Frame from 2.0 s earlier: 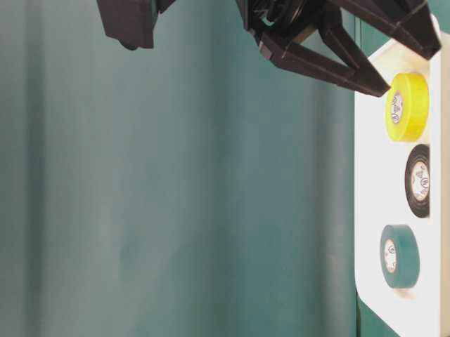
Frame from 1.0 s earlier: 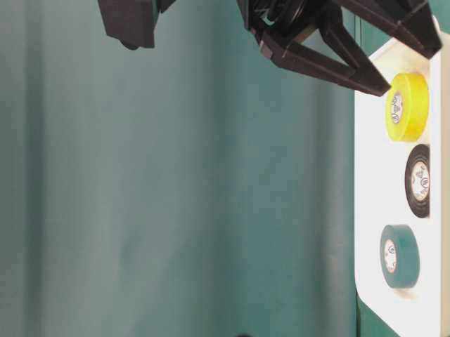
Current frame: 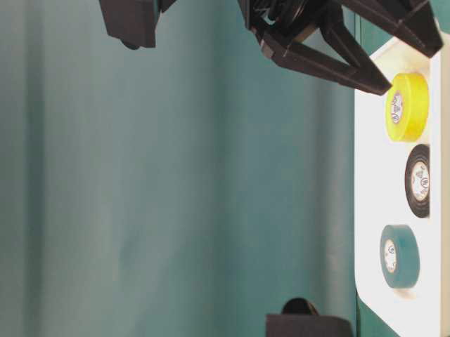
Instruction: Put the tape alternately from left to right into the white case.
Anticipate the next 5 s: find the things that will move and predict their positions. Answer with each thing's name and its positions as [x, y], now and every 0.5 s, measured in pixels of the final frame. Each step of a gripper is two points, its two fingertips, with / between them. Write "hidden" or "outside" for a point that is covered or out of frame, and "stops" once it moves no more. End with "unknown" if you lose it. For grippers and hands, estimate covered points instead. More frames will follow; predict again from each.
white tape roll: hidden hidden hidden hidden [429, 277] [395, 272] [386, 269] [396, 268] [410, 268] [423, 268] [423, 268]
robot's left gripper: outside outside outside outside [393, 264]/[405, 270] [363, 264]/[371, 264] [361, 265]/[368, 263] [361, 270]/[383, 267] [361, 272]/[388, 270] [363, 273]/[393, 276] [368, 294]/[405, 320]
robot's right gripper: [424, 50]/[387, 82] [424, 50]/[387, 82] [424, 49]/[387, 82] [430, 44]/[392, 77] stops

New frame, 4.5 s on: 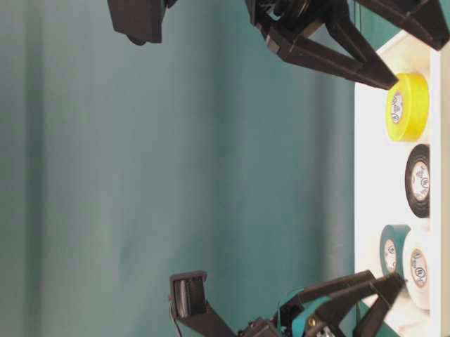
robot's left gripper: [364, 273]/[394, 277] [368, 295]/[407, 322] [389, 311]/outside [390, 312]/outside [391, 313]/outside [390, 312]/outside stops
robot's right gripper: [432, 42]/[394, 76] [432, 42]/[394, 76] [432, 42]/[394, 76] outside/[414, 61] outside outside outside outside outside outside outside

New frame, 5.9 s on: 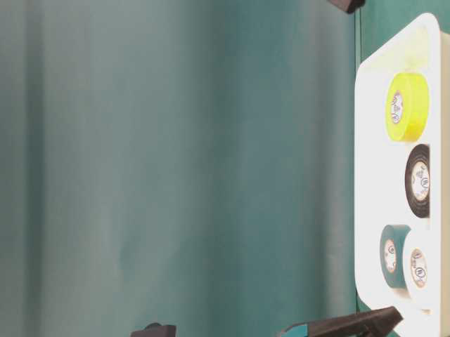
blue tape roll: hidden hidden [427, 98] [379, 110] [382, 105] [384, 106] [392, 111] [401, 116] [404, 118] stops
robot's left gripper: [389, 310]/outside [390, 311]/outside [389, 310]/outside [389, 310]/outside [389, 310]/outside [388, 310]/outside [388, 309]/outside [387, 309]/outside [387, 309]/outside [386, 307]/outside [406, 292]/outside
robot's right gripper: outside outside [399, 113]/[393, 115] [357, 115]/[353, 114] [365, 109]/[361, 108] [365, 108]/[362, 108] [385, 104]/[357, 101] [384, 103]/[356, 101] [392, 77]/[357, 91] [412, 56]/[370, 81] [411, 56]/[370, 82]

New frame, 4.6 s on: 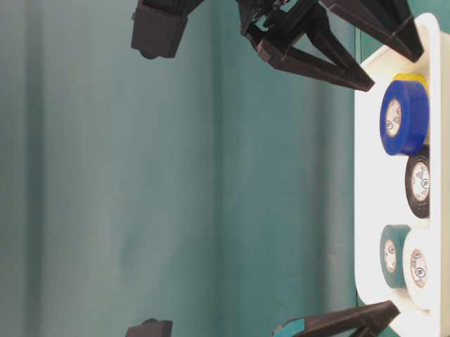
red tape roll: hidden hidden hidden hidden hidden [441, 275] [388, 235] [338, 195] [338, 177] [349, 176] [372, 173]
robot's left gripper: [386, 304]/outside [420, 285]/outside outside outside outside [409, 257]/[422, 265] [354, 225]/[362, 226] [316, 200]/[321, 196] [318, 185]/[322, 179] [326, 187]/[331, 181] [323, 196]/[339, 175]
robot's right gripper: [412, 56]/[370, 81] [412, 56]/[370, 81] [412, 56]/[370, 81] [413, 55]/[371, 81] [412, 56]/[371, 81] [412, 56]/[370, 82] [409, 59]/[368, 85] [407, 61]/[367, 87] stops

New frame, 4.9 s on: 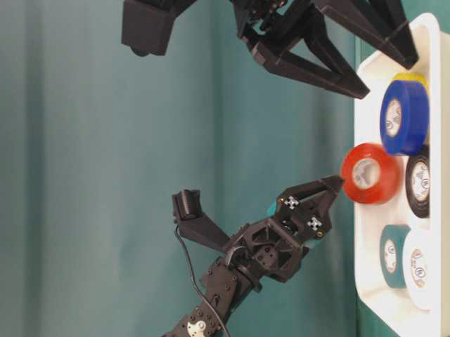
robot's left gripper: [321, 194]/[337, 173] [326, 197]/[342, 177] [321, 200]/[338, 183] [338, 213]/[362, 207] [363, 231]/[396, 237] [362, 234]/[396, 244] [365, 274]/[405, 306] [353, 308]/outside outside outside outside
robot's right gripper: [405, 63]/[365, 89] [406, 63]/[366, 89] [406, 62]/[366, 89] [405, 63]/[365, 89] [409, 58]/[369, 85] [415, 52]/[374, 82] [388, 4]/[351, 41] outside outside outside outside

